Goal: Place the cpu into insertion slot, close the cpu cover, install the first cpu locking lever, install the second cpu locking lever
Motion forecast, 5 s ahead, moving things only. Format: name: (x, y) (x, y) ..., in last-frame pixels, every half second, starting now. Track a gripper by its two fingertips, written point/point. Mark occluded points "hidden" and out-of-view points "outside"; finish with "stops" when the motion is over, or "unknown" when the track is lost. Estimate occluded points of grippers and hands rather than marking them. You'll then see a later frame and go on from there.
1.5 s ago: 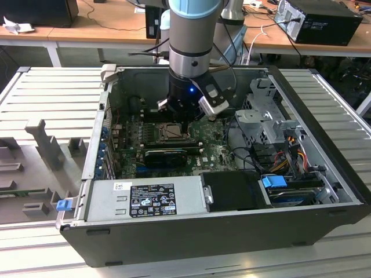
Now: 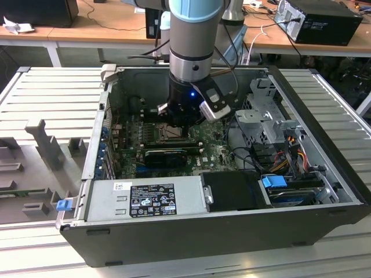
gripper: (184, 136)/(184, 136) (185, 138)/(184, 138) (185, 140)/(184, 140) (185, 143)/(185, 143) (184, 138)/(184, 138) (179, 137)/(178, 137) (178, 137)/(177, 137) (172, 138)/(172, 138) (170, 136)/(169, 136) (168, 136)/(168, 136) (164, 139)/(164, 140)

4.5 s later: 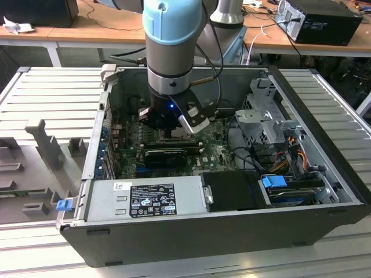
gripper: (168, 136)/(168, 136) (164, 139)/(164, 140) (163, 142)/(162, 142) (160, 139)/(160, 139) (161, 140)/(161, 140) (161, 142)/(161, 142) (160, 143)/(160, 143) (160, 143)/(160, 143) (160, 142)/(160, 142) (157, 141)/(157, 141) (157, 137)/(157, 137)

